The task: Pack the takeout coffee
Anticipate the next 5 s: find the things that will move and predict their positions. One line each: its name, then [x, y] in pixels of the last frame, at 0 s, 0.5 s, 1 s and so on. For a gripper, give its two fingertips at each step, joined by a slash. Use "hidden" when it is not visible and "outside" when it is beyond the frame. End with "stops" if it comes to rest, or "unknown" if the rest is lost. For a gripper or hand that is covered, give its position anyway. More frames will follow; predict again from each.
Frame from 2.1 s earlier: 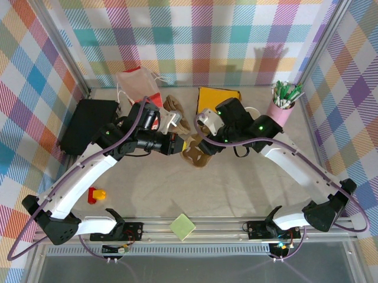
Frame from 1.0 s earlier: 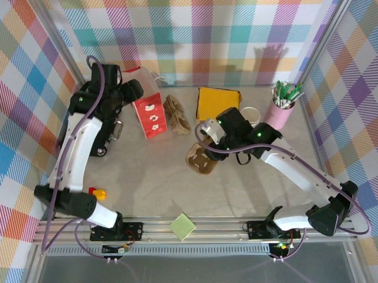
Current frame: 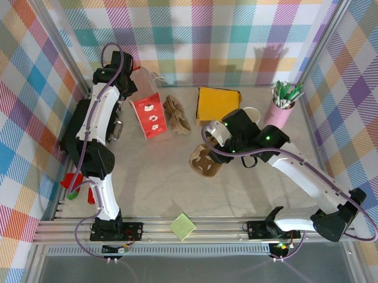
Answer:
red paper bag: [144, 103] [134, 128] [161, 151] [188, 162] [194, 163] stops
brown pulp cup carrier: [209, 155] [215, 145] [216, 135] [204, 135] [196, 144] [195, 150] [194, 155] [195, 162] [194, 165] [195, 168] [195, 168]
robot's left gripper: [121, 93]/[123, 93] [116, 104]/[116, 104] [142, 134]/[142, 134] [174, 144]/[174, 144] [178, 144]/[178, 144] [179, 144]/[180, 144] [181, 145]/[181, 145] [181, 144]/[181, 144] [180, 142]/[180, 142] stops
robot's right gripper: [211, 154]/[217, 148] [216, 146]/[222, 139] [215, 138]/[221, 131] [205, 137]/[210, 130] [193, 146]/[196, 143] [199, 152]/[203, 148] [198, 156]/[203, 152] [201, 162]/[205, 157] [201, 167]/[205, 160] [200, 170]/[205, 163] [199, 173]/[205, 163]

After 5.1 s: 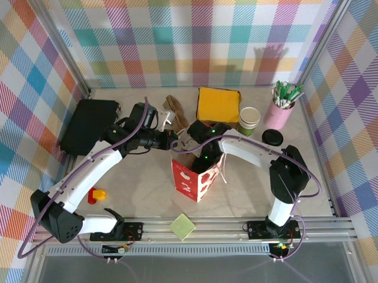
red paper bag: [196, 163] [197, 164] [191, 153] [191, 152] [191, 152] [191, 152] [189, 152] [185, 152] [183, 154] [185, 156] [189, 161]
brown pulp cup carrier: [195, 169] [196, 169] [194, 162] [193, 160] [193, 160] [193, 160] [191, 159] [188, 158] [186, 159] [189, 161] [191, 168]
robot's left gripper: [179, 141]/[179, 141] [178, 141]/[178, 141] [170, 138]/[170, 138] [159, 136]/[173, 132] [147, 118]/[167, 117] [153, 121]/[169, 120] [167, 120]/[179, 120] [169, 120]/[181, 119] [163, 120]/[174, 120] [165, 120]/[177, 120] [167, 122]/[180, 120]
robot's right gripper: [199, 173]/[206, 162] [196, 160]/[206, 145] [197, 140]/[215, 128] [231, 132]/[255, 130] [249, 133]/[273, 137] [245, 122]/[264, 133] [203, 130]/[219, 135] [205, 128]/[207, 129] [197, 133]/[197, 133] [202, 135]/[203, 135] [211, 136]/[222, 140]

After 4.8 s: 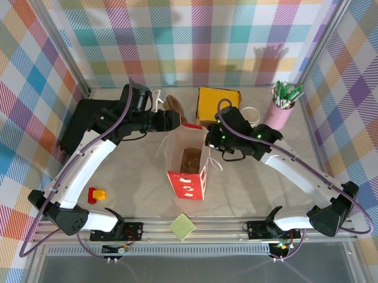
robot's left gripper: [167, 121]/[179, 120] [163, 121]/[179, 120] [160, 119]/[176, 119] [163, 120]/[179, 120] [163, 120]/[179, 120] [163, 121]/[179, 121] [163, 123]/[179, 123] [163, 125]/[179, 125] stops
robot's right gripper: [208, 140]/[209, 140] [237, 123]/[251, 130] [265, 128]/[282, 138] [264, 128]/[283, 134] [265, 131]/[283, 137] [266, 134]/[283, 139] stops

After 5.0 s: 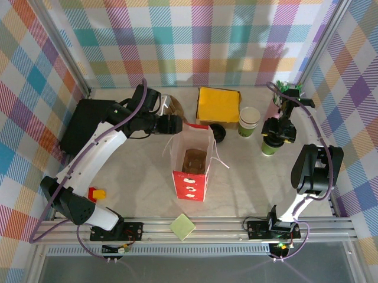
green cup with black lid: [272, 143] [272, 143] [272, 143] [270, 140] [244, 126] [212, 129] [191, 137] [191, 140] [194, 146] [193, 148] [192, 150]
robot's left gripper: [164, 127]/[179, 127] [164, 129]/[179, 129] [165, 130]/[179, 129] [165, 129]/[180, 129] [162, 127]/[177, 127] [158, 132]/[173, 132] [157, 134]/[172, 133] [159, 144]/[173, 143] [170, 157]/[180, 159] [178, 162]/[187, 165] [161, 143]/[171, 143]
robot's right gripper: [267, 135]/[284, 140] [267, 136]/[283, 141] [268, 136]/[283, 140] [267, 132]/[282, 137] [243, 116]/[259, 121] [210, 113]/[226, 117] [190, 127]/[206, 130] [186, 133]/[202, 134] [188, 138]/[204, 138] [189, 139]/[205, 138] [186, 144]/[202, 143]

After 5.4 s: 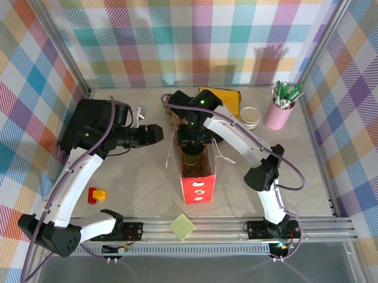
green cup with black lid: [192, 152] [192, 153] [200, 159] [200, 160] [199, 162] [200, 164] [200, 164] [201, 165] [200, 164] [200, 162] [199, 160]
robot's right gripper: [185, 144]/[201, 143] [185, 146]/[200, 145] [191, 152]/[206, 150] [193, 152]/[207, 151] [192, 155]/[206, 155] [193, 155]/[207, 155] [193, 157]/[208, 157] [194, 156]/[208, 157] [194, 157]/[208, 157] [193, 157]/[208, 157] [190, 152]/[207, 152]

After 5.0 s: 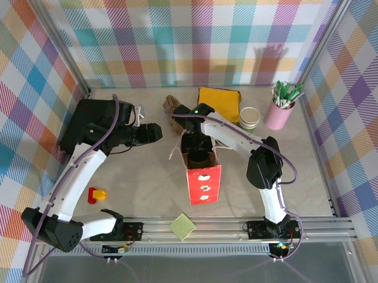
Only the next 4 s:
red paper bag: [201, 164] [202, 164] [200, 164] [200, 164] [200, 164] [200, 164] [200, 164] [197, 162] [194, 160]
robot's left gripper: [147, 137]/[160, 134] [147, 137]/[160, 134] [148, 137]/[160, 134] [148, 137]/[160, 133] [149, 135]/[161, 132] [163, 120]/[176, 117] [178, 125]/[192, 126] [183, 133]/[189, 134] [181, 127]/[185, 129]
robot's right gripper: [190, 152]/[207, 152] [190, 151]/[208, 150] [189, 148]/[209, 148] [188, 143]/[205, 143] [184, 131]/[203, 131] [217, 108]/[235, 113] [235, 109]/[253, 113] [233, 94]/[250, 98] [230, 93]/[246, 97]

